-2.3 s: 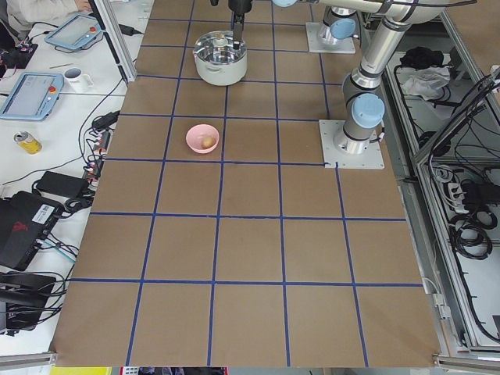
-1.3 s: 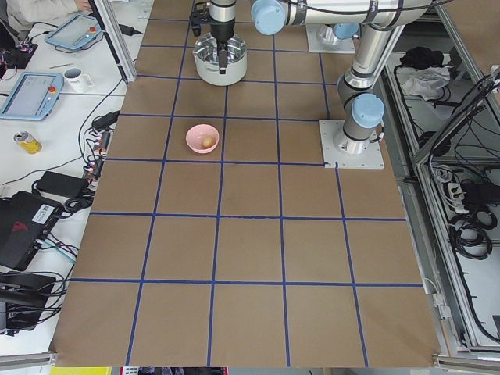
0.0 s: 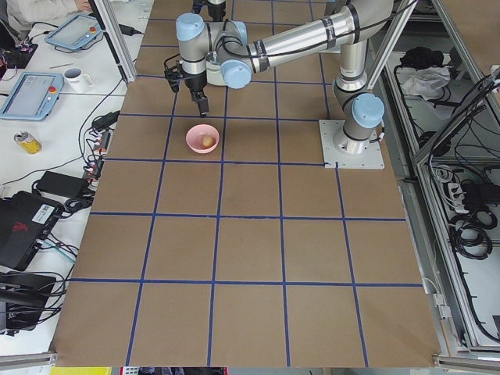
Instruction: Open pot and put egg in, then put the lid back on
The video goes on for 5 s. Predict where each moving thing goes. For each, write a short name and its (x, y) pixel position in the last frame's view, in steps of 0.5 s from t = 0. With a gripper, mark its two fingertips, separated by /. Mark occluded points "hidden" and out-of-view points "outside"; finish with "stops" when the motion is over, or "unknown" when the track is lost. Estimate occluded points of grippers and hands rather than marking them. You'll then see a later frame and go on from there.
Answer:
glass pot lid: (220, 47) (220, 46) (219, 38) (219, 23) (219, 9) (218, 1) (218, 2) stops
robot's left gripper: (205, 119)/(196, 104) (214, 127)/(197, 117) (210, 131)/(192, 124) (214, 133)/(195, 130) (213, 137)/(194, 134) (213, 138)/(193, 135) (215, 139)/(196, 136) (215, 139)/(196, 136) (215, 140)/(196, 137) stops
robot's right gripper: (219, 47)/(222, 37) (220, 46)/(221, 40) (219, 43)/(220, 38) (215, 30)/(217, 24) (216, 3)/outside outside outside outside outside stops

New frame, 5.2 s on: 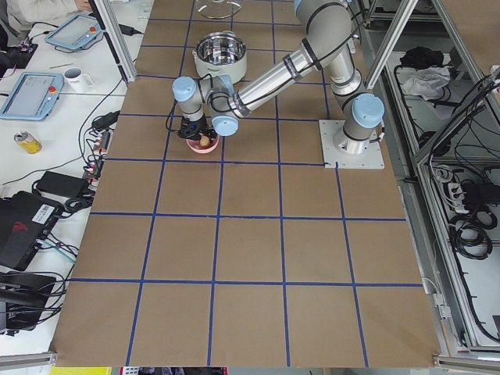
brown egg: (205, 141) (204, 141) (202, 140) (202, 126) (201, 112) (203, 86) (207, 52) (215, 43) (220, 48) (221, 51) (222, 53)
robot's left gripper: (212, 142)/(196, 140) (209, 141)/(199, 140) (208, 141)/(199, 139) (205, 135)/(195, 133) (208, 122)/(197, 120) (207, 88)/(197, 84) (214, 54)/(206, 49) (224, 46)/(218, 40) (225, 52)/(219, 47) (227, 56)/(221, 51) (227, 58)/(221, 53)

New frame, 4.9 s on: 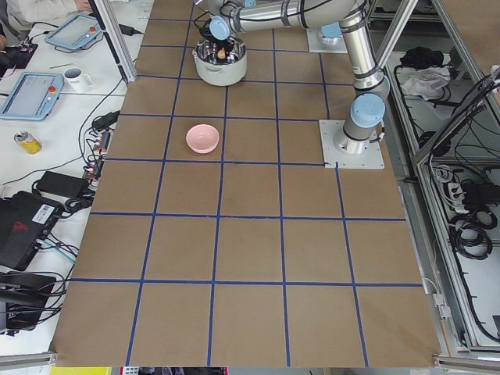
glass pot lid: hidden hidden hidden hidden hidden hidden hidden hidden hidden (215, 10) (217, 25)
robot's left gripper: (227, 57)/(221, 53) (228, 58)/(221, 54) (227, 60)/(220, 55) (228, 62)/(222, 57) (228, 62)/(222, 58) (228, 61)/(221, 56) (229, 56)/(219, 49) (229, 46)/(218, 37) (226, 44)/(215, 33) (222, 44)/(215, 30) (225, 51)/(225, 36)
robot's right gripper: outside outside outside outside outside outside outside outside outside (217, 12)/(217, 7) (219, 33)/(219, 27)

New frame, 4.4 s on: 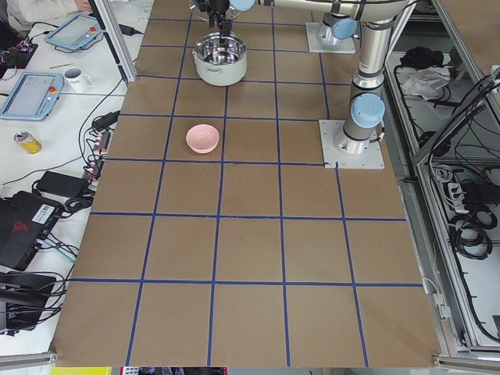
glass pot lid: (215, 7) (217, 22) (219, 36) (221, 44) stops
robot's left gripper: (222, 44)/(213, 29) (223, 49)/(221, 34) (229, 55)/(232, 40) (224, 53)/(227, 37) stops
robot's right gripper: (216, 8)/(216, 2) (218, 29)/(219, 23) (220, 40)/(220, 34) (222, 45)/(222, 39) stops

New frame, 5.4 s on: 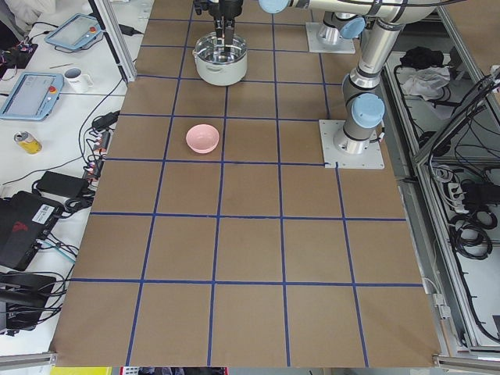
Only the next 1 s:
robot's right gripper: (221, 46)/(220, 41) (219, 40)/(218, 30) (225, 16)/(225, 5)

